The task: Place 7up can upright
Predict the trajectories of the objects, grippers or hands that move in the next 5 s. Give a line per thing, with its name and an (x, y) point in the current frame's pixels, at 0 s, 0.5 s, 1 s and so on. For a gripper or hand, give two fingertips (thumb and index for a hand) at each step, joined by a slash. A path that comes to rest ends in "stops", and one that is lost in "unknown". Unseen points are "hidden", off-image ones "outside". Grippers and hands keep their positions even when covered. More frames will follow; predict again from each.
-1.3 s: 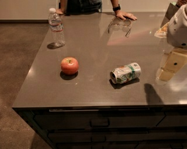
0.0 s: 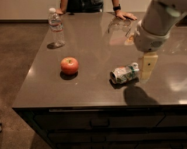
white and green soda can: (125, 73) (125, 73) (125, 74) (126, 74) (126, 74) (125, 68) (123, 60) (119, 52) (116, 47) (113, 46) (111, 45)
robot gripper: (125, 44)/(143, 82) (115, 52)/(139, 88) (109, 59)/(135, 92) (107, 64)/(131, 94) (111, 73)/(122, 89) (111, 65)/(119, 82) (109, 56)/(116, 72) (106, 48)/(110, 60) (103, 42)/(105, 52) (102, 39)/(103, 47) (103, 36)/(102, 43)

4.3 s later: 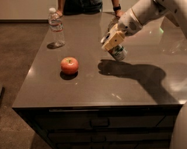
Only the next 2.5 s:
wire-frame eyeglasses: (120, 26) (120, 26) (120, 26) (120, 26) (120, 26) (119, 16)
robot gripper: (102, 40)/(103, 49) (103, 37)/(102, 45) (104, 34)/(103, 42) (105, 35)/(103, 42) stops
human hand on the left: (62, 16)/(56, 16) (62, 16)/(56, 16) (62, 16)/(56, 16) (62, 15)/(56, 16) (61, 13)/(59, 17) (68, 10)/(65, 13)
human hand on the right: (124, 19)/(135, 19) (125, 19)/(135, 19) (125, 20)/(135, 20) (125, 20)/(135, 20) (126, 15)/(133, 19) (118, 9)/(123, 10)

